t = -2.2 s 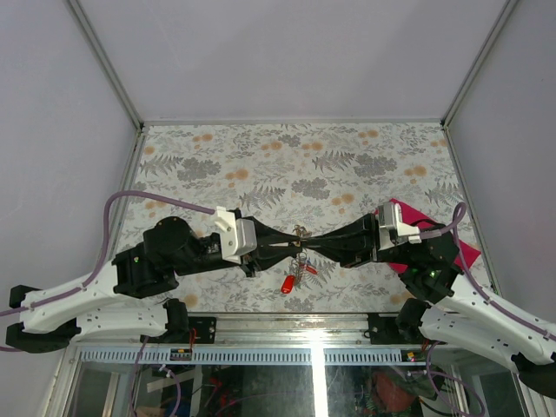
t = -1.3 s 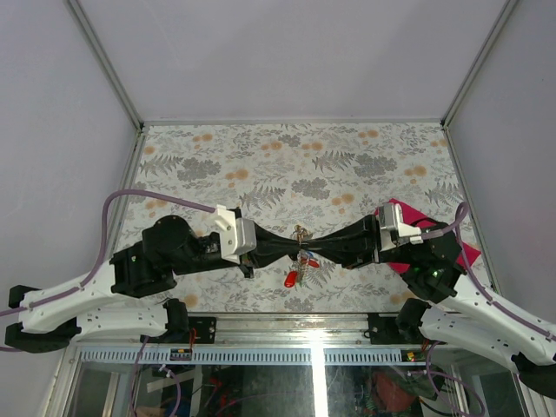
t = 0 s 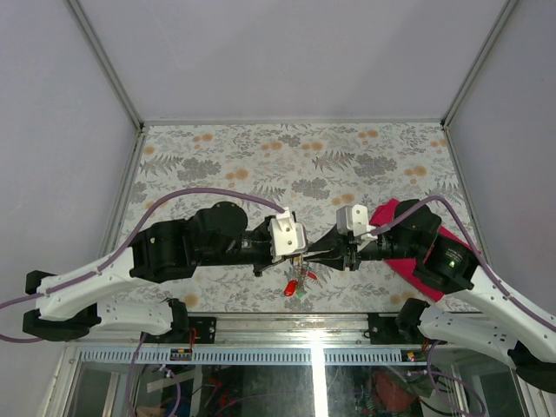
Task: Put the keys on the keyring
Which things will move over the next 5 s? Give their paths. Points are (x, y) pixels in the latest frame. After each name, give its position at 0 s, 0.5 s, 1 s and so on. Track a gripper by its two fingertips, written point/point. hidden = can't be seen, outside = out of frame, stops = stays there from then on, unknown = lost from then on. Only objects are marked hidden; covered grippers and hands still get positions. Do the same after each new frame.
large metal keyring with tagged keys: (300, 269) (301, 274) (300, 269) (300, 265) (300, 268) (301, 266) (301, 264) (299, 258) stops
robot's left gripper: (300, 251)/(300, 252) (299, 253)/(299, 253) (296, 249)/(297, 254) (295, 250)/(297, 260) (297, 253)/(297, 260) (298, 255)/(298, 255) (298, 252)/(298, 252) (298, 245)/(298, 246) (292, 234)/(294, 241) (296, 232)/(299, 241) (301, 239)/(303, 247)
robot's right gripper: (304, 257)/(304, 250) (302, 254)/(302, 252) (301, 251)/(301, 251) (303, 251)/(303, 251) (304, 253)/(304, 253) (304, 253)/(304, 253) (305, 248)/(305, 248) (304, 236)/(304, 236) (305, 228)/(305, 228) (306, 234)/(306, 234) (305, 237)/(305, 237)

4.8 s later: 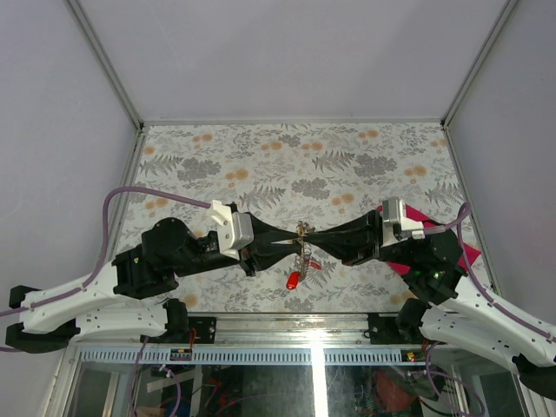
large metal keyring with tagged keys: (302, 255) (301, 258) (299, 259) (298, 260) (295, 264) (292, 268) (290, 270) (288, 270) (289, 267) (293, 265) (296, 267)
robot's left gripper: (301, 238)/(303, 246) (303, 239)/(305, 247) (304, 243)/(305, 244) (303, 246)/(303, 246) (294, 251)/(294, 252) (286, 254)/(286, 255) (286, 254)/(286, 255) (286, 253)/(286, 254) (285, 249)/(285, 252) (278, 242)/(281, 254) (290, 244)/(291, 254)
robot's right gripper: (305, 235)/(305, 235) (306, 239)/(306, 239) (306, 240)/(306, 240) (314, 241)/(315, 233) (312, 243)/(313, 233) (298, 254)/(298, 242) (291, 257)/(291, 247) (289, 254)/(289, 248) (290, 249)/(290, 249) (298, 247)/(298, 247) (298, 250)/(298, 250)

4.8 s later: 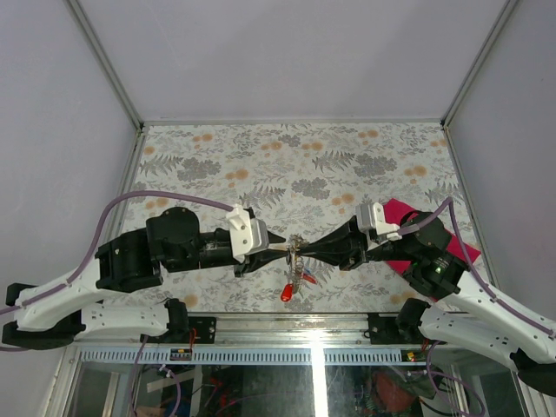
robot's left gripper: (287, 243)/(289, 252) (293, 250)/(294, 253) (294, 252)/(294, 253) (294, 249)/(295, 253) (294, 248)/(295, 255) (292, 247)/(293, 254) (293, 249)/(294, 252) (293, 251)/(293, 251) (295, 247)/(295, 248) (300, 245)/(300, 245) (294, 239)/(296, 246)
robot's right gripper: (298, 250)/(298, 250) (298, 250)/(298, 250) (299, 250)/(299, 250) (301, 249)/(301, 249) (303, 248)/(303, 248) (303, 250)/(303, 250) (301, 251)/(301, 251) (302, 250)/(302, 250) (304, 245)/(304, 245) (306, 238)/(306, 238) (307, 236)/(307, 236)

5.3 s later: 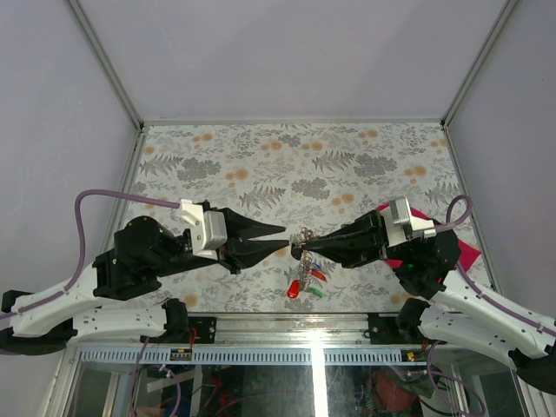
large metal keyring with tagged keys: (304, 262) (302, 264) (305, 266) (307, 264) (307, 265) (303, 269) (288, 271) (283, 271) (283, 270) stops
robot's left gripper: (289, 232)/(292, 242) (299, 241)/(300, 251) (298, 242)/(299, 252) (303, 246)/(304, 256) (307, 252)/(307, 253) (305, 251)/(306, 252) (288, 255)/(288, 256) (283, 253)/(283, 254) (283, 253)/(283, 254) (283, 253)/(283, 254) (273, 251)/(275, 259)
robot's right gripper: (304, 243)/(304, 243) (305, 246)/(305, 246) (306, 246)/(306, 246) (307, 245)/(307, 245) (307, 246)/(307, 246) (312, 245)/(313, 234) (301, 255)/(302, 242) (294, 260)/(294, 247) (288, 257)/(288, 247) (286, 253)/(286, 253) (289, 254)/(289, 254)

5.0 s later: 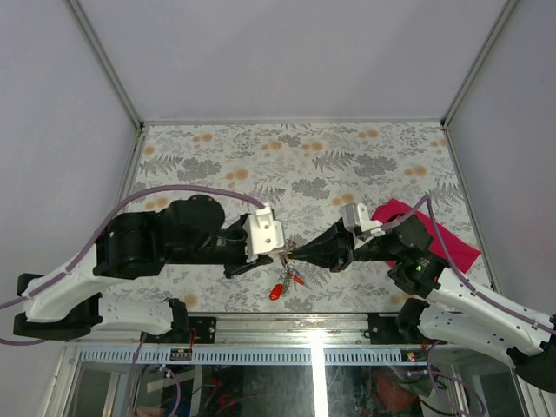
large metal keyring with tagged keys: (287, 268) (292, 267) (294, 269) (296, 273) (299, 272) (302, 269) stops
robot's left gripper: (273, 251)/(274, 260) (280, 248)/(281, 258) (290, 253)/(291, 263) (293, 257)/(293, 262) (294, 259)/(294, 259) (300, 257)/(300, 257) (299, 254)/(299, 261) (293, 244)/(294, 256) (303, 250)/(304, 261) stops
robot's right gripper: (290, 254)/(290, 254) (294, 252)/(294, 252) (299, 255)/(299, 255) (300, 256)/(300, 256) (303, 256)/(303, 256) (308, 251)/(308, 251) stops

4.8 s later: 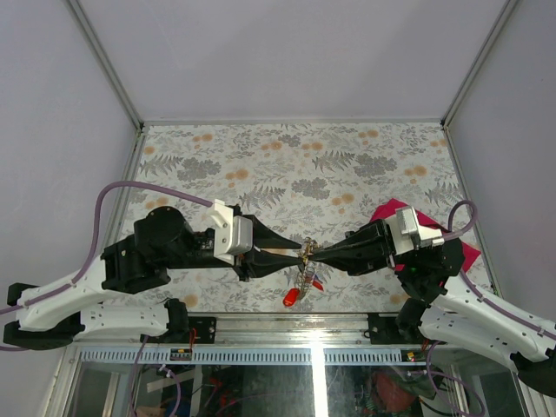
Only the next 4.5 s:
large metal keyring with tagged keys: (305, 271) (306, 272) (307, 274) (298, 275) (289, 275) (295, 275) (292, 273) (291, 272) (299, 247) (305, 230)
robot's left gripper: (303, 248)/(304, 259) (309, 254)/(309, 260) (308, 257)/(308, 257) (297, 257)/(298, 258) (287, 255)/(287, 256) (287, 255)/(287, 256) (286, 254)/(287, 257) (283, 252)/(284, 262) (285, 235)/(290, 249) (288, 217)/(303, 238)
robot's right gripper: (311, 254)/(311, 254) (310, 254)/(310, 254) (310, 257)/(310, 253) (305, 260)/(304, 246) (292, 263)/(291, 250) (290, 259)/(289, 250) (290, 255)/(290, 255) (295, 258)/(295, 258) (304, 230)/(304, 230) (312, 206)/(312, 206)

